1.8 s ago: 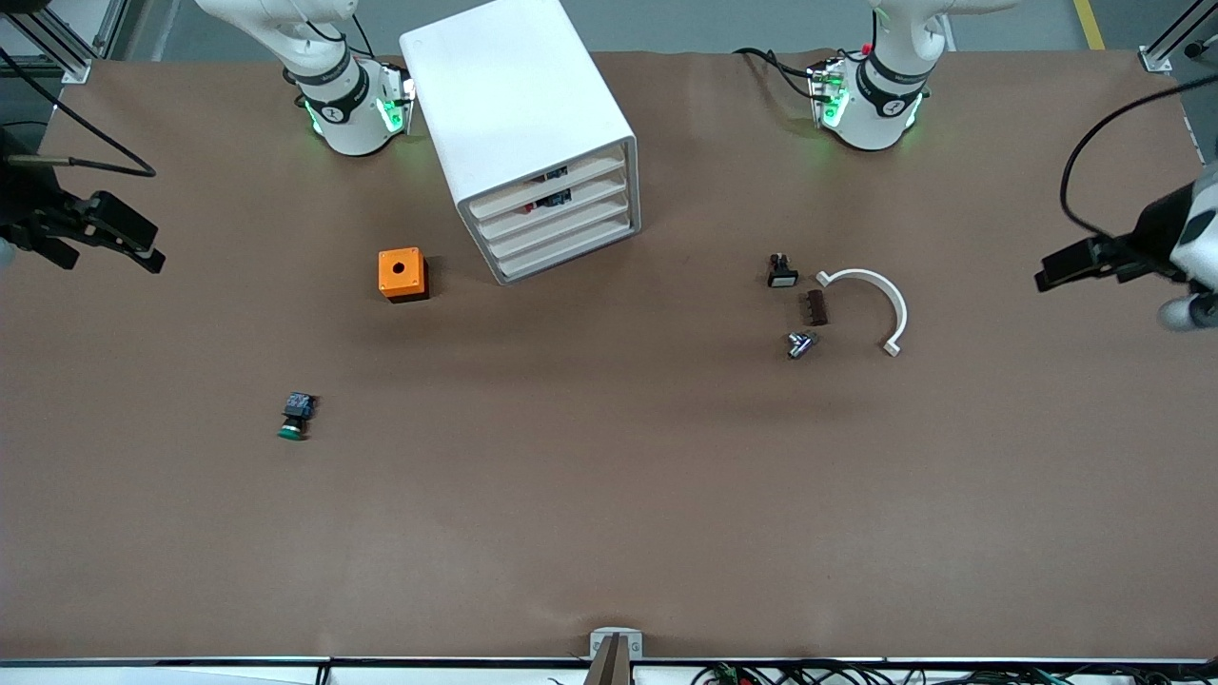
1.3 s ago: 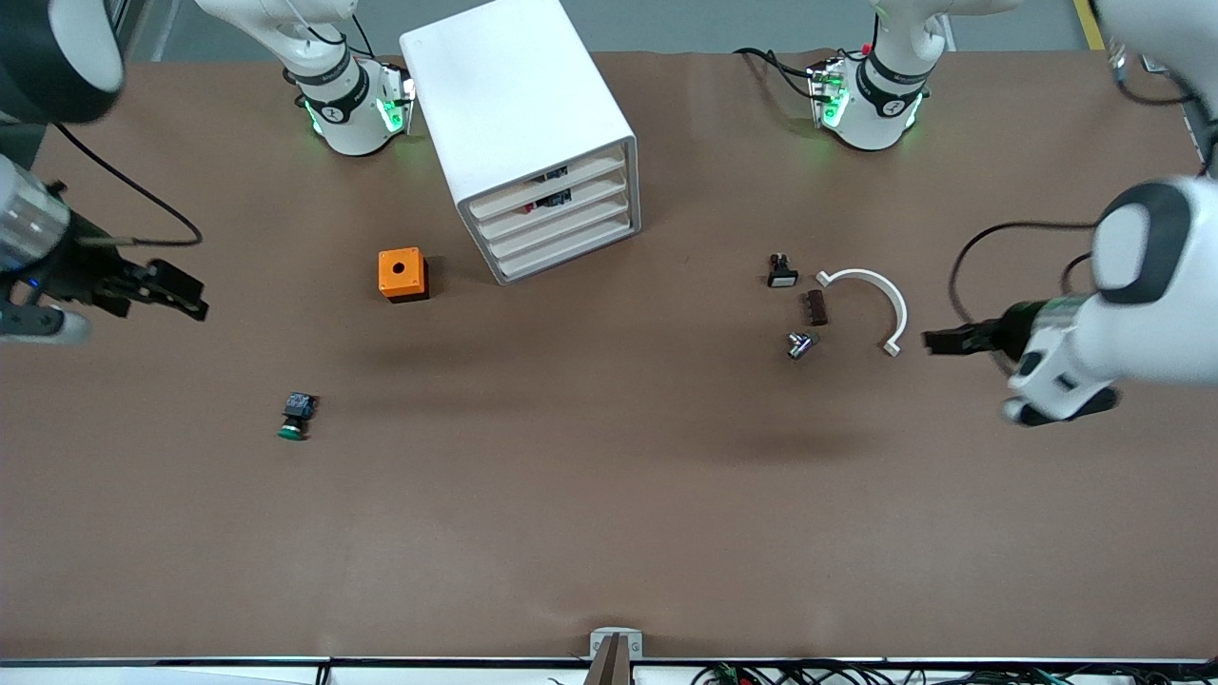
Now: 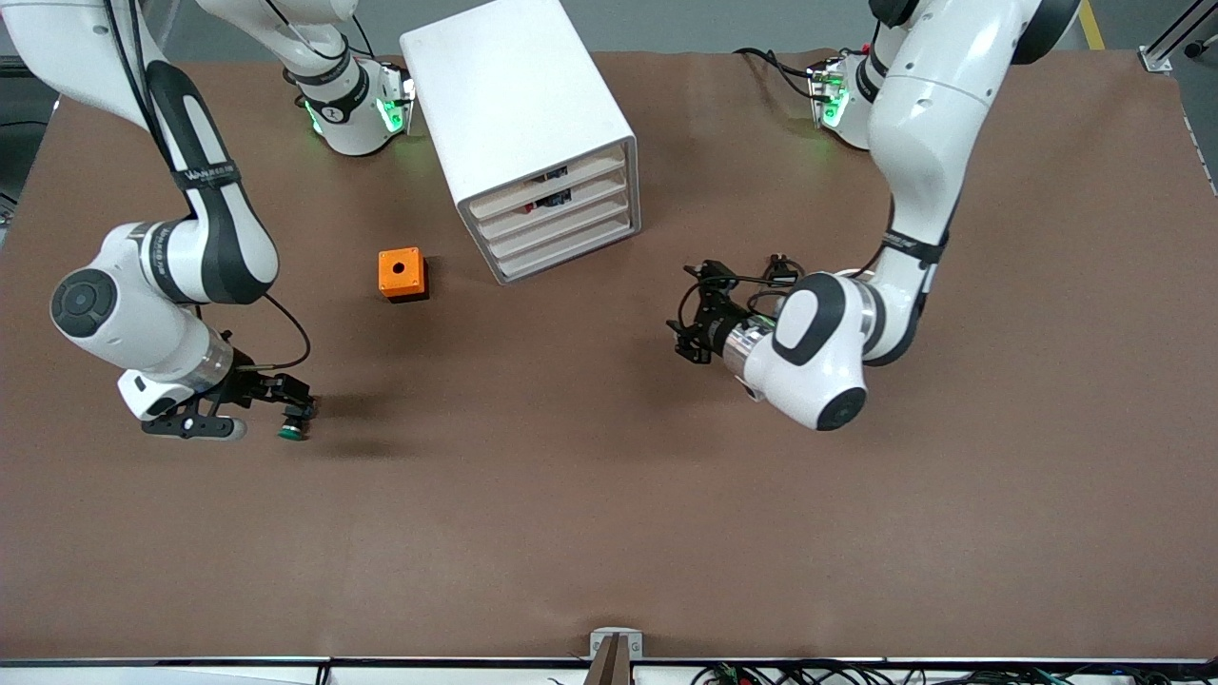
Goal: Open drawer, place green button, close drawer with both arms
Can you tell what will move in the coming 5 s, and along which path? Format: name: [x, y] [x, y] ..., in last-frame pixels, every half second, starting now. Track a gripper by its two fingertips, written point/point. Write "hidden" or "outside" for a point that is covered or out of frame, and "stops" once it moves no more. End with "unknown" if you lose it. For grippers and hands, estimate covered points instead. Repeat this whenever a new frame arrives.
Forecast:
green push button: [297, 417] [297, 417] [297, 417] [297, 417] [293, 417] [297, 414] [327, 400] [397, 371] [483, 337] [522, 316] [560, 295]
white drawer: [546, 202] [546, 202] [546, 202] [546, 202] [546, 202] [549, 207] [560, 229] [572, 253] stops
robot's left gripper: [668, 319]/[683, 269] [619, 284]/[621, 242] [607, 253]/[609, 225] [599, 228]/[601, 204] [596, 205]/[597, 193] [599, 204]/[599, 199] [615, 235]/[615, 230] [628, 267]/[628, 261] [626, 292]/[629, 263] [639, 334]/[657, 287] [660, 374]/[693, 331]
robot's right gripper: [250, 402]/[302, 404] [265, 412]/[313, 416] [266, 409]/[312, 413] [272, 409]/[310, 412] [283, 411]/[303, 412] [279, 407]/[299, 409] [318, 391]/[339, 397] [390, 358]/[410, 370] [480, 320]/[498, 336] [545, 282]/[559, 301] [579, 267]/[590, 285]

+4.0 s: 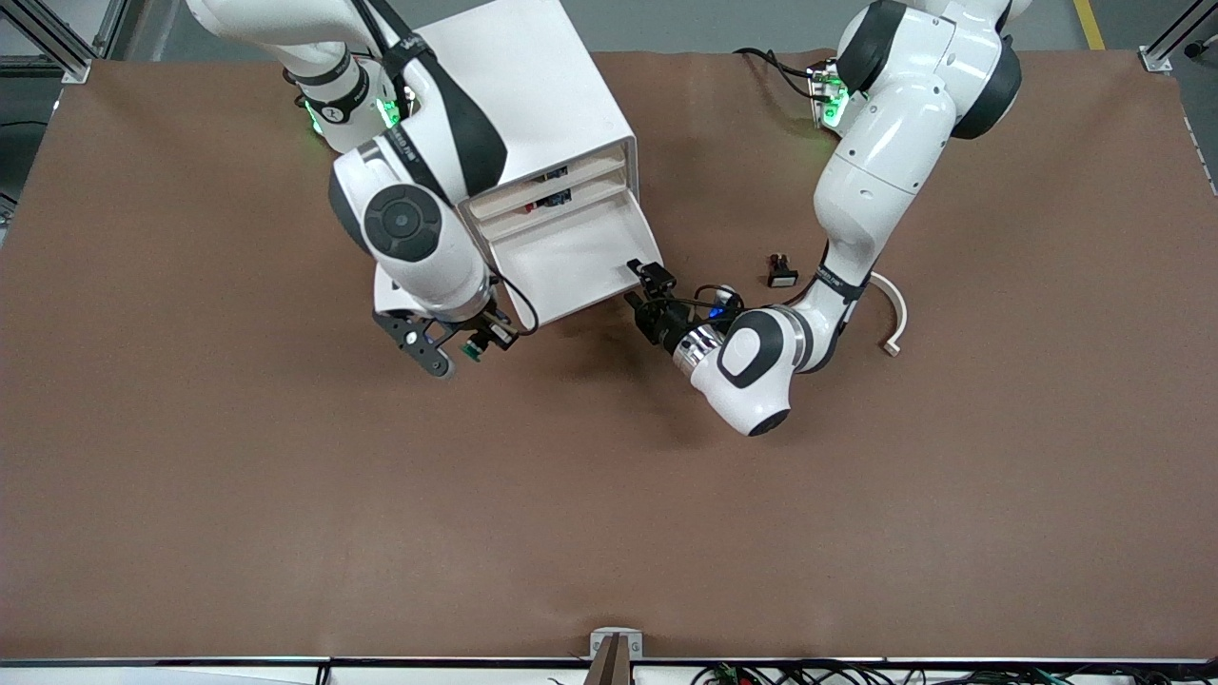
green push button: [483, 337] [522, 316] [560, 295] [577, 287] [577, 288] [577, 289] [577, 289] [572, 281] [560, 258] [549, 236] [544, 228]
white drawer: [575, 259] [575, 259] [575, 259] [575, 259] [575, 259] [575, 259] [575, 259] [570, 250] [558, 227] [549, 208] [546, 202]
robot's left gripper: [626, 292]/[629, 263] [639, 334]/[657, 287] [660, 374]/[693, 331] [640, 403]/[680, 369] [627, 409]/[671, 380] [614, 402]/[658, 376] [579, 355]/[625, 335] [561, 319]/[606, 299] [548, 289]/[590, 267] [537, 269]/[576, 243] [534, 265]/[572, 237]
robot's right gripper: [480, 320]/[498, 336] [545, 282]/[559, 301] [579, 267]/[590, 285] [575, 271]/[586, 293] [559, 271]/[582, 315] [467, 305]/[510, 340] [348, 344]/[401, 368] [224, 352]/[287, 363] [159, 315]/[231, 318] [123, 283]/[199, 286] [123, 284]/[199, 287]

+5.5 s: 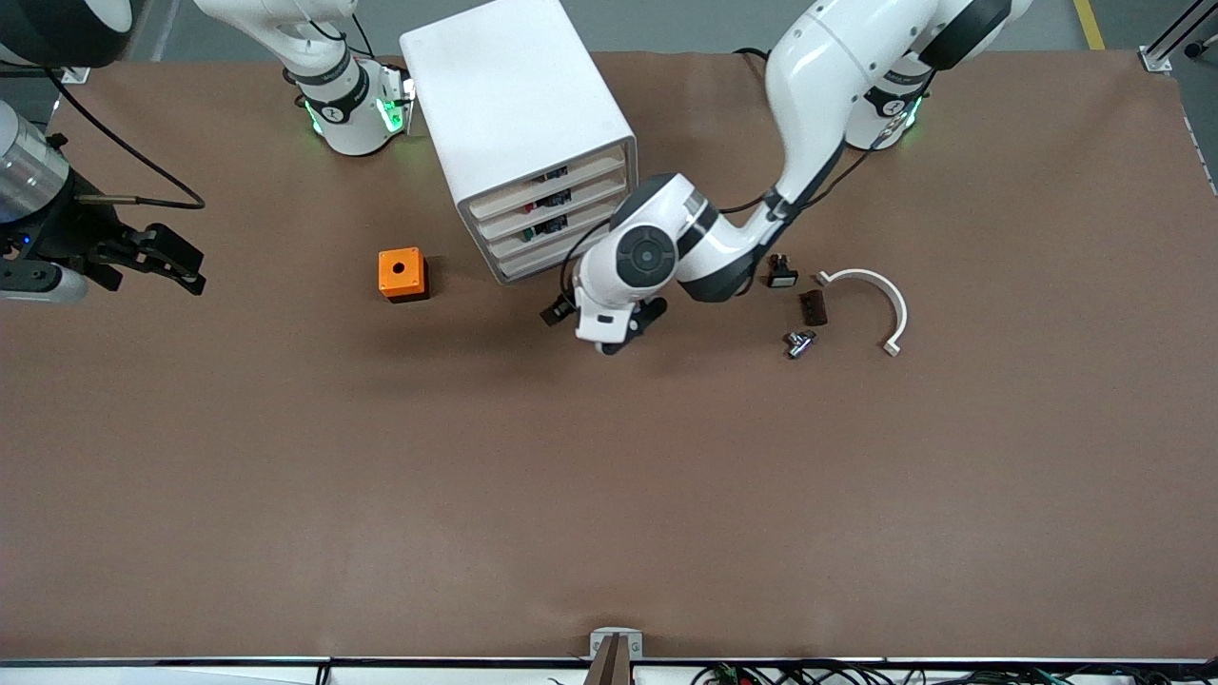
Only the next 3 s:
robot's left gripper: [551, 310]/[590, 279] [667, 351]/[713, 315] [795, 353]/[852, 325] [910, 345]/[975, 331] [1024, 318]/[1096, 313] [1041, 315]/[1116, 312] [1047, 274]/[1127, 273]

